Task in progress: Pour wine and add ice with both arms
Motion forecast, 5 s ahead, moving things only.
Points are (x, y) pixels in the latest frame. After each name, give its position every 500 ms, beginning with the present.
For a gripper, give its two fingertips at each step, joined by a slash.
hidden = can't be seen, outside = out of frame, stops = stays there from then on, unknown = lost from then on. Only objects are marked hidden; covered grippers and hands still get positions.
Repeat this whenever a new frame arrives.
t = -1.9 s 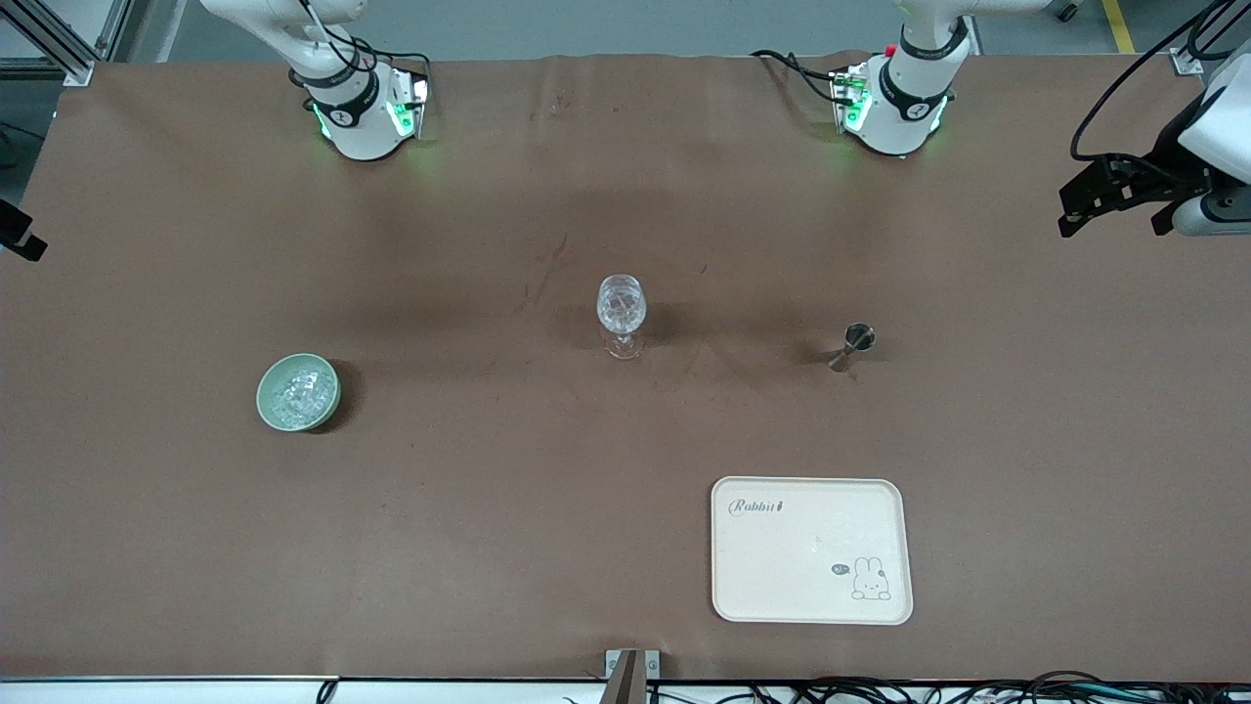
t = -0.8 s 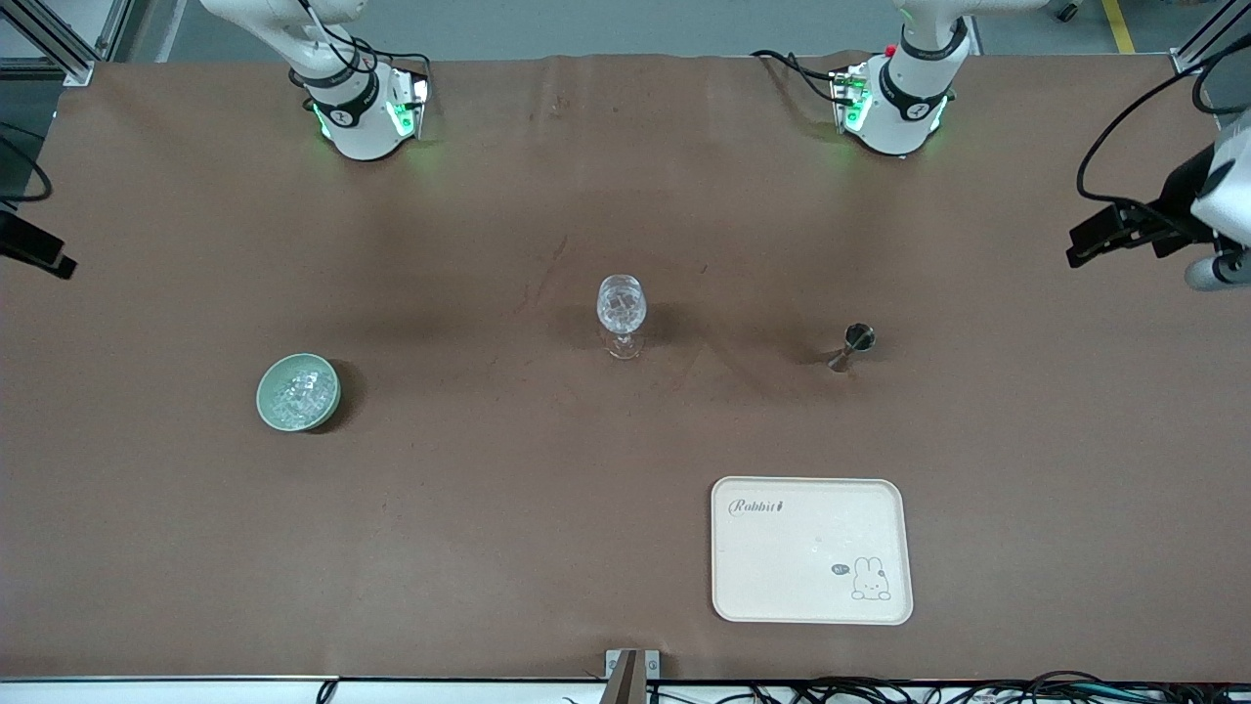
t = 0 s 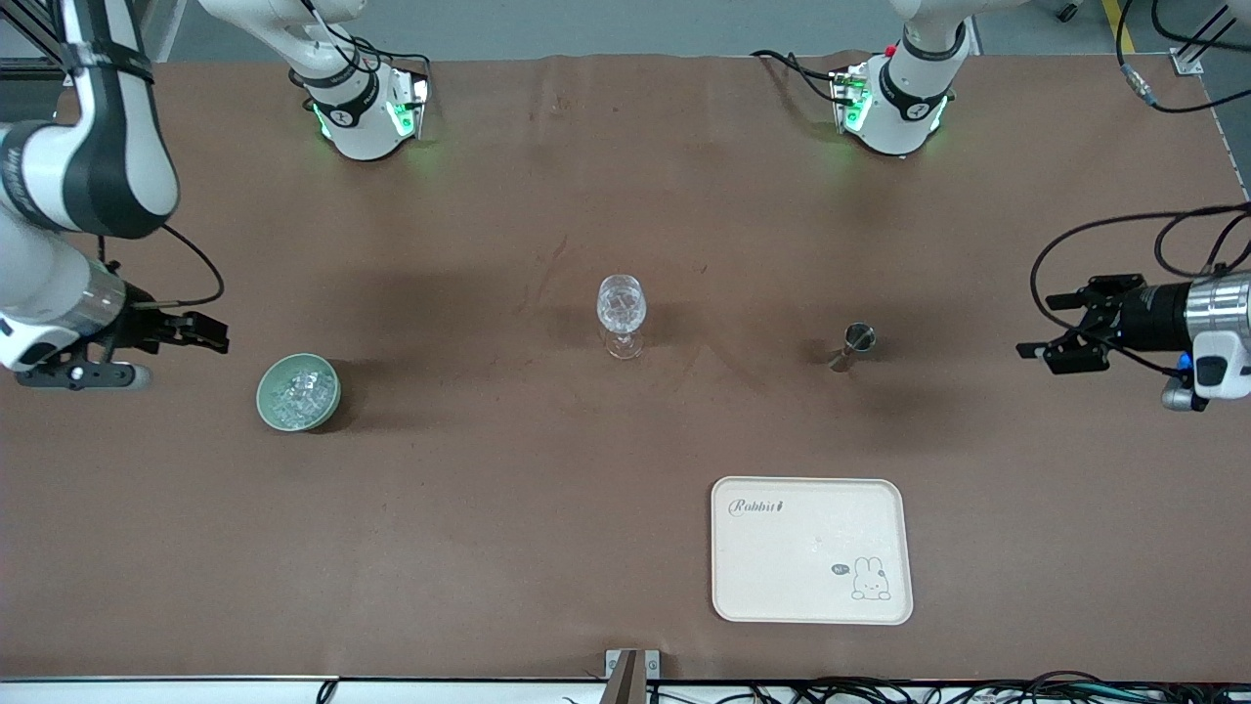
robot's left gripper: (1019, 351)/(1044, 307) (959, 391)/(969, 341) (921, 389)/(929, 341) (895, 381)/(903, 340) (872, 377)/(879, 339) (858, 372)/(865, 338) (845, 370)/(851, 339) (840, 366)/(846, 339) (840, 363)/(845, 341) stops
robot's right gripper: (160, 348)/(224, 348) (220, 376)/(278, 371) (250, 382)/(301, 375) (273, 386)/(309, 380) (281, 386)/(310, 382) (285, 387)/(312, 382) (287, 387)/(311, 383) (291, 386)/(306, 384) (287, 386)/(301, 384) (238, 393)/(253, 392) (106, 358)/(125, 358)

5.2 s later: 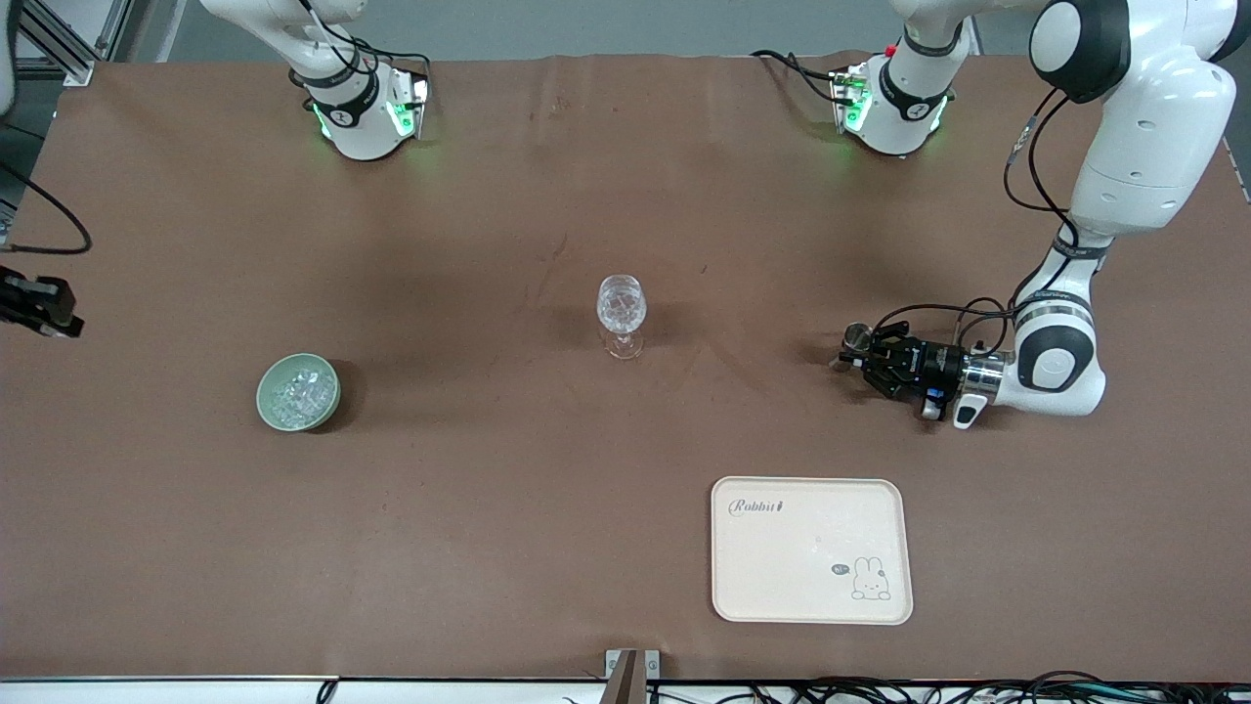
metal jigger: (852, 346) (837, 348) (799, 344) (747, 339) (692, 321) (671, 305) (662, 299) (655, 295) (650, 291) stops
robot's left gripper: (840, 354)/(842, 344) (827, 358)/(830, 347) (789, 361)/(791, 350) (740, 353)/(743, 340) (692, 336)/(695, 323) (674, 321)/(678, 308) (662, 312)/(665, 300) (660, 312)/(664, 299) (662, 310)/(666, 298) (658, 307)/(662, 295) (653, 304)/(657, 292)
robot's right gripper: (55, 328)/(77, 329) (34, 280)/(56, 284) (40, 278)/(62, 282) stops

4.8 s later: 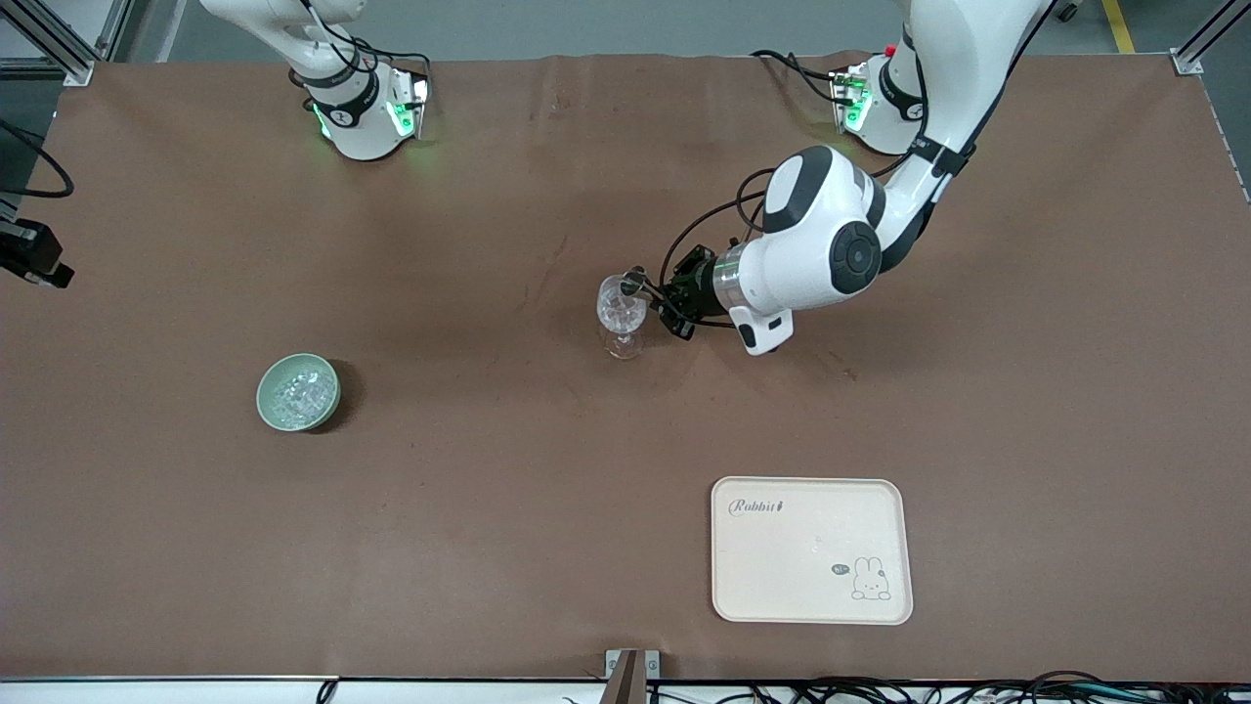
metal jigger: (643, 286) (641, 284) (643, 290) (639, 299) (685, 343) (776, 427) (839, 485) (862, 516) (868, 529) stops
robot's left gripper: (655, 305)/(658, 293) (655, 304)/(659, 292) (658, 310)/(661, 297) (643, 312)/(647, 300) (691, 355)/(694, 341) (771, 444)/(771, 430) (834, 497)/(831, 483) (859, 531)/(854, 518) (860, 545)/(855, 533) (867, 555)/(852, 524) (889, 564)/(865, 508)
robot's right gripper: (45, 276)/(67, 280) (45, 276)/(67, 280) (45, 276)/(67, 280) (50, 274)/(71, 278) (180, 253)/(200, 256) (359, 240)/(377, 245) (514, 247)/(530, 254) (590, 267)/(604, 274) (610, 271)/(623, 278) (617, 276)/(631, 283) (619, 279)/(632, 286)

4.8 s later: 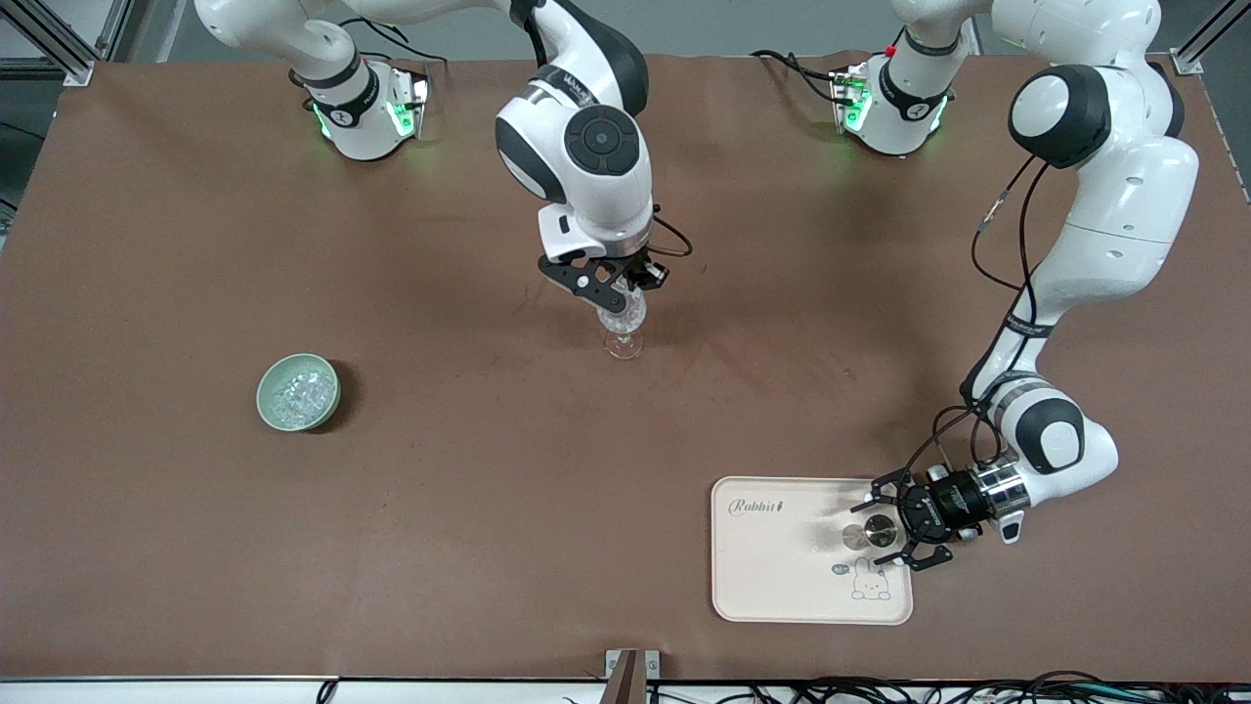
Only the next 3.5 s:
robot's left gripper: (876, 562)/(854, 516) (925, 551)/(909, 494) (985, 515)/(993, 462) (1042, 475)/(1086, 436) (1089, 423)/(1164, 407) (1078, 329)/(1165, 319) (1058, 257)/(1139, 247) (1045, 238)/(1127, 232)
robot's right gripper: (619, 277)/(632, 284) (615, 278)/(639, 290) (600, 269)/(651, 297) (472, 245)/(535, 274) (222, 265)/(295, 294) (35, 272)/(113, 301) outside/(57, 285) outside/(71, 271)

